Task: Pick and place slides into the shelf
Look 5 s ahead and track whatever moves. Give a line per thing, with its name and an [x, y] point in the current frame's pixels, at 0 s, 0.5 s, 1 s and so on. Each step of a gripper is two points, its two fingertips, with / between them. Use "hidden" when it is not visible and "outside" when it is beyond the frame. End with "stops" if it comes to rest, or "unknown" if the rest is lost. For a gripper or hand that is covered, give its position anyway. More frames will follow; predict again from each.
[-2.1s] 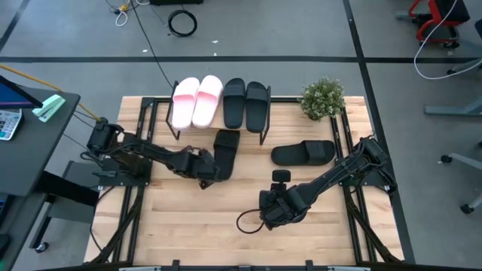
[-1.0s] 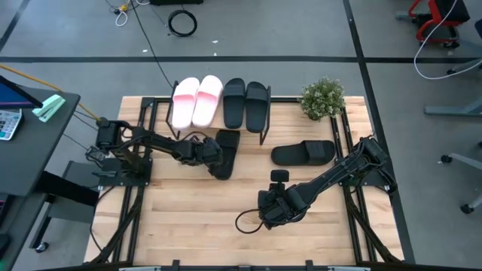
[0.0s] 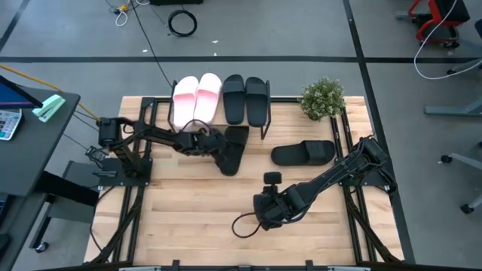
black slide sandal: [234, 148] [234, 148] [234, 148] [234, 148] [233, 147] [225, 145] [217, 144] [213, 144] stops
wooden shoe shelf with black frame: [220, 111] [220, 111] [220, 111] [220, 111] [220, 111] [219, 111] [217, 109] [216, 111] [216, 117] [217, 121] [217, 121]
robot's left gripper: [221, 147]/[221, 147] [213, 162]/[213, 162] [217, 163]/[217, 163] [217, 163]/[217, 163] [216, 163]/[216, 164] [215, 163]/[216, 164] [216, 166]/[217, 167] [210, 179]/[211, 180] [214, 175]/[214, 175] [217, 157]/[217, 157] [213, 179]/[213, 180]
robot's right gripper: [263, 200]/[262, 193] [260, 199]/[260, 195] [255, 180]/[256, 179] [249, 153]/[249, 153] [245, 151]/[245, 151] [238, 144]/[238, 144] [225, 139]/[225, 139] [224, 154]/[224, 154] [227, 158]/[227, 158] [229, 167]/[229, 167] [230, 190]/[230, 190]

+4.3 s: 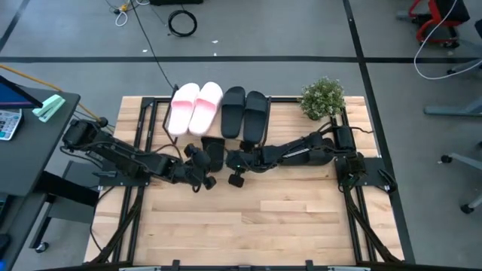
black slide sandal: [213, 144] [213, 144] [213, 144] [214, 138] [214, 132] stops
robot's left gripper: [217, 160]/[217, 161] [218, 173]/[218, 173] [211, 183]/[211, 184] [213, 170]/[213, 170] [212, 160]/[212, 160] [220, 172]/[221, 173] [227, 179]/[227, 180] stops
robot's right gripper: [230, 164]/[230, 164] [229, 181]/[229, 181] [230, 197]/[230, 197] [229, 196]/[229, 196] [230, 197]/[230, 197] [252, 202]/[253, 202] [284, 172]/[286, 171] [283, 168]/[286, 164] [293, 161]/[298, 158] [307, 160]/[312, 157] [307, 155]/[312, 153]

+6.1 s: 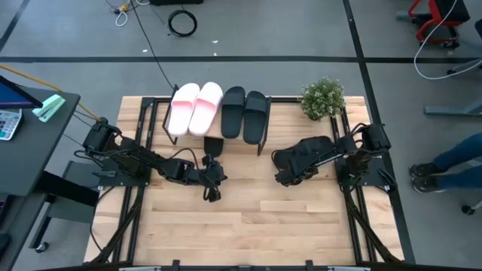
black slide sandal: [303, 152] [277, 181] [246, 191] [239, 174] [238, 174] [236, 187] [237, 187] [237, 170] [236, 174] stops
robot's left gripper: [227, 178]/[227, 178] [227, 178]/[227, 178] [217, 173]/[217, 174] [212, 168]/[212, 168] [211, 171]/[211, 172] [211, 180]/[211, 181] [218, 180]/[218, 181] [219, 176]/[220, 176] [225, 178]/[225, 178] [233, 186]/[233, 186] [235, 181]/[235, 181]
robot's right gripper: [314, 151]/[315, 151] [290, 175]/[290, 174] [255, 177]/[255, 176] [244, 161]/[245, 160] [240, 163]/[242, 159] [241, 180]/[243, 175] [240, 173]/[242, 168] [239, 160]/[241, 155] [240, 168]/[243, 163] [240, 168]/[242, 163] [239, 179]/[241, 174]

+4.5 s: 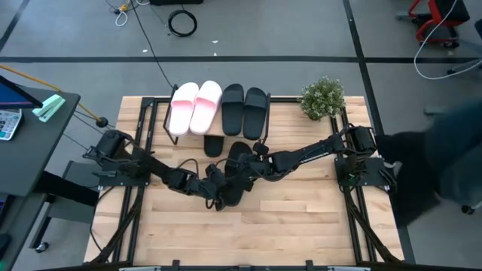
black slide sandal: [236, 174] [236, 177] [235, 179] [235, 177] [234, 176] [233, 175] [233, 175] [233, 175] [236, 160] [239, 145] [239, 135]
robot's left gripper: [233, 186]/[233, 186] [235, 181]/[235, 181] [237, 178]/[237, 178] [238, 187]/[238, 187] [237, 183]/[237, 183] [237, 183]/[237, 183] [230, 209]/[230, 209] [232, 212]/[232, 212] [236, 199]/[236, 199] [237, 175]/[237, 175] [239, 160]/[239, 160]
robot's right gripper: [240, 168]/[242, 163] [239, 179]/[241, 174] [231, 194]/[232, 189] [247, 194]/[248, 190] [255, 179]/[255, 179] [249, 166]/[249, 166] [251, 178]/[251, 178] [249, 181]/[249, 181] [241, 182]/[242, 182] [247, 184]/[247, 184] [249, 184]/[249, 184]

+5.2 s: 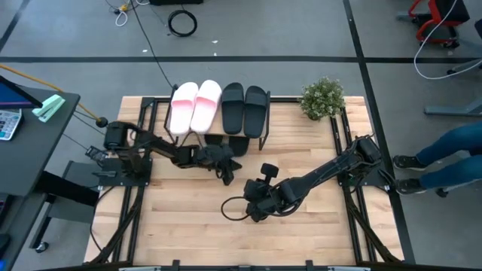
black slide sandal: [214, 122] [214, 122] [214, 124] [213, 127] [214, 130] [216, 133] [218, 137] [219, 139] stops
robot's left gripper: [241, 166]/[241, 167] [220, 159]/[220, 159] [201, 141]/[201, 141] [202, 133]/[202, 133] [206, 138]/[206, 138] [220, 148]/[220, 148] [226, 159]/[226, 159] [228, 163]/[229, 163] stops
robot's right gripper: [250, 184]/[250, 184] [262, 177]/[262, 177] [262, 177]/[262, 177] [262, 177]/[262, 177] [262, 177]/[262, 177] [261, 177]/[262, 177] [261, 177]/[261, 177] [252, 185]/[252, 184] [243, 175]/[244, 168] [244, 160]/[244, 153] [243, 157]/[243, 150]

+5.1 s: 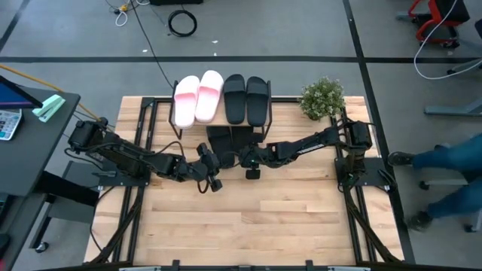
black slide sandal: [242, 131] [243, 131] [248, 131] [252, 130] stops
robot's left gripper: [228, 162]/[228, 163] [227, 163]/[227, 163] [227, 163]/[227, 163] [227, 163]/[227, 163] [227, 163]/[227, 164] [227, 163]/[227, 164] [227, 163]/[227, 164] [227, 165]/[227, 166] [226, 166]/[226, 166] [218, 164]/[218, 164] [216, 161]/[217, 165]
robot's right gripper: [242, 158]/[243, 151] [242, 156]/[242, 152] [245, 151]/[245, 150] [251, 148]/[251, 147] [253, 145]/[253, 144] [253, 145]/[253, 143] [253, 151]/[253, 144] [254, 164]/[253, 157] [240, 175]/[240, 167] [230, 176]/[229, 169] [224, 173]/[222, 165]

